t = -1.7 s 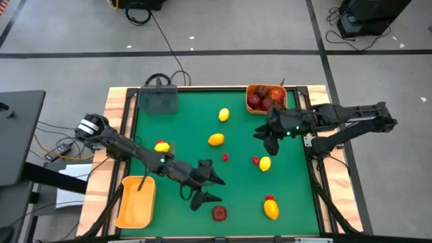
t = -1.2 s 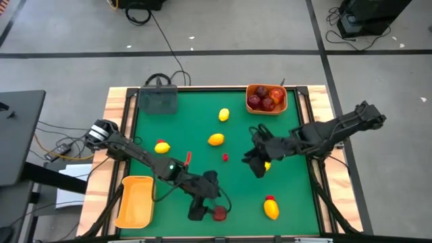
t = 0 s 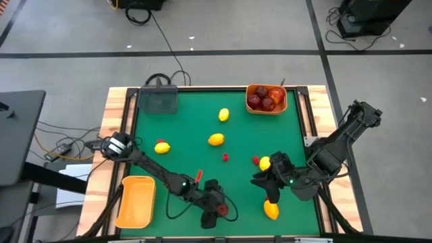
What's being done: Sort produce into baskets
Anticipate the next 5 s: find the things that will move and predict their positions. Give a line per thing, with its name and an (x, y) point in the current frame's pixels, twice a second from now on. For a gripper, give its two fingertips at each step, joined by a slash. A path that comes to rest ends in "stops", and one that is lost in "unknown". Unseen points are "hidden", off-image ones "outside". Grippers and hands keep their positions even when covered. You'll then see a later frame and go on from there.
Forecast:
dark red apple: (221, 210) (234, 163) (242, 117) (248, 88) (263, 87) (262, 92) stops
robot's left gripper: (224, 202)/(224, 214) (231, 160)/(234, 171) (242, 105)/(248, 114) (247, 84)/(252, 89) (262, 81)/(265, 88) (264, 82)/(268, 92) (264, 79)/(270, 90) (268, 73)/(273, 85) (254, 75)/(257, 84) (223, 98)/(227, 105) (224, 113)/(227, 120)
robot's right gripper: (251, 182)/(254, 177) (263, 178)/(267, 174) (283, 170)/(287, 164) (286, 157)/(292, 153) (286, 157)/(292, 155) (284, 157)/(291, 156) (284, 158)/(291, 156) (283, 156)/(290, 154) (281, 148)/(287, 144) (260, 142)/(265, 137) (264, 140)/(268, 135)

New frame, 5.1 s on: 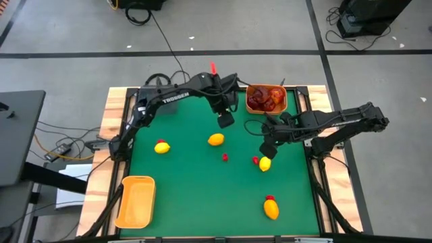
yellow lemon: (265, 163) (265, 163) (265, 163) (265, 163) (265, 163) (265, 163) (269, 159) (269, 157) (269, 157) hidden (226, 147)
robot's left gripper: (225, 114)/(228, 121) (218, 116)/(221, 124) (222, 131)/(225, 140) (226, 156)/(228, 167) (202, 168)/(203, 180) (186, 159)/(187, 173) (217, 160)/(215, 175) (244, 162)/(242, 173) (216, 153)/(217, 161) (202, 159)/(201, 164) (205, 139)/(204, 141)
robot's right gripper: (265, 140)/(268, 135) (265, 139)/(269, 133) (266, 151)/(269, 146) (268, 159)/(271, 154) (269, 168)/(275, 163) (263, 168)/(275, 166) (262, 164)/(273, 165) (263, 162)/(273, 163) (264, 157)/(276, 158) (245, 159)/(251, 158) (220, 152)/(224, 143)

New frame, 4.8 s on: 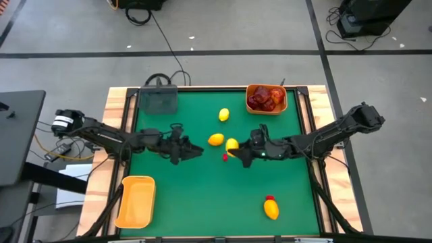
yellow lemon: (232, 147) (216, 147) (207, 144) (207, 142) (202, 149) (183, 165) (155, 185) hidden hidden (139, 198) (140, 198)
orange-yellow mango: (216, 140) (216, 140) (216, 140) (216, 140) (216, 140) (216, 140) (216, 140) (216, 140) (216, 139) (212, 137) (203, 142)
robot's left gripper: (204, 150)/(202, 153) (208, 138)/(205, 142) (210, 143)/(207, 149) (209, 140)/(208, 144) (209, 141)/(208, 145) (180, 162)/(181, 167) (150, 188)/(151, 193) (134, 187)/(136, 197) (135, 190)/(139, 204) (154, 177)/(159, 188) (170, 159)/(177, 166)
robot's right gripper: (228, 151)/(231, 147) (208, 152)/(212, 141) (202, 147)/(206, 136) (202, 148)/(207, 136) (224, 165)/(229, 153) (225, 161)/(231, 149) (209, 164)/(213, 152) (213, 148)/(216, 135) (218, 144)/(218, 129) (217, 144)/(218, 135) (204, 147)/(206, 138)

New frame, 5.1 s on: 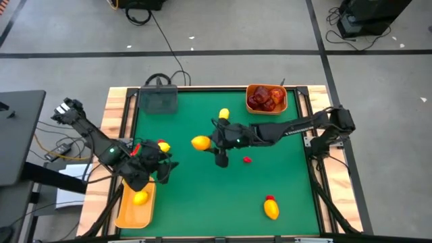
dark red apple: (262, 95) (262, 95) (262, 95) hidden hidden hidden hidden (248, 121) stops
yellow lemon: (140, 198) (140, 198) (140, 198) (140, 198) (140, 198) (140, 201) (139, 211) (138, 218) stops
orange-yellow mango: (201, 143) (199, 145) (197, 146) hidden hidden hidden hidden (139, 190) stops
yellow lemon: (223, 115) (223, 115) (223, 114) (223, 112) (223, 109) (223, 107) hidden hidden hidden (216, 102) (216, 102)
yellow lemon: (162, 148) hidden hidden hidden hidden (162, 148) (162, 148) (161, 148) (158, 147) (155, 149) (151, 162)
robot's left gripper: (172, 155)/(179, 163) (189, 140)/(198, 150) (196, 139)/(200, 145) (181, 135)/(185, 140) (145, 157)/(150, 162) (142, 175)/(148, 182) (138, 176)/(148, 187) (151, 151)/(160, 162) (160, 141)/(167, 152) stops
robot's right gripper: (204, 150)/(205, 140) (199, 155)/(201, 144) (199, 154)/(200, 141) (202, 143)/(209, 130) (218, 114)/(227, 110) (218, 116)/(227, 114) (206, 120)/(213, 114) (192, 140)/(197, 131) (209, 134)/(213, 124) (213, 129)/(218, 119) (227, 137)/(233, 127)

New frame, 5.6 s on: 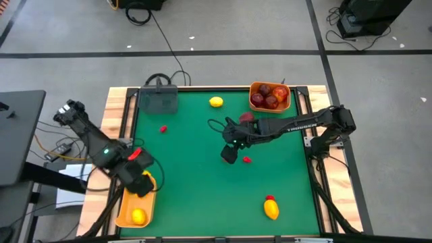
dark red apple: (247, 119) (247, 119) (247, 119) (247, 119) hidden hidden (247, 119) hidden hidden (264, 124) (266, 125)
yellow lemon: (146, 178) (145, 183) (144, 187) (146, 187) stops
robot's left gripper: (144, 172)/(150, 180) (138, 178)/(143, 189) (140, 174)/(146, 188) (155, 168)/(161, 179) (175, 151)/(181, 162) (191, 122)/(197, 132) (187, 117)/(192, 128) (185, 119)/(190, 129) (184, 119)/(189, 129) (184, 119)/(189, 130) (187, 117)/(193, 127)
robot's right gripper: (224, 150)/(231, 140) (221, 159)/(229, 150) (223, 169)/(231, 161) (222, 148)/(229, 137) (228, 140)/(232, 130) (244, 134)/(246, 123) (238, 123)/(237, 112) (245, 129)/(243, 117) (249, 128)/(248, 116) (255, 131)/(255, 119) (256, 131)/(257, 125)

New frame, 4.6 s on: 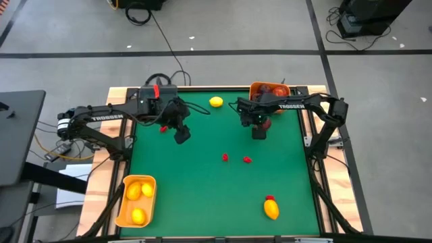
dark red apple: (264, 124) (266, 125) (267, 125) (267, 126) (267, 126) (262, 122) (252, 134) (262, 142) stops
robot's left gripper: (184, 119)/(189, 129) (187, 117)/(193, 127) (191, 111)/(196, 122) (186, 115)/(192, 125) (184, 117)/(189, 127) (183, 118)/(188, 128) (181, 119)/(187, 129) (181, 120)/(187, 130) (185, 139)/(188, 147) (185, 144)/(187, 150) (177, 137)/(178, 144)
robot's right gripper: (256, 131)/(256, 120) (256, 131)/(257, 126) (245, 134)/(245, 134) (249, 129)/(251, 123) (260, 129)/(267, 119) (260, 129)/(267, 121) (256, 105)/(260, 101) (251, 107)/(256, 102) (245, 116)/(253, 108) (245, 122)/(253, 114) (251, 137)/(259, 130)

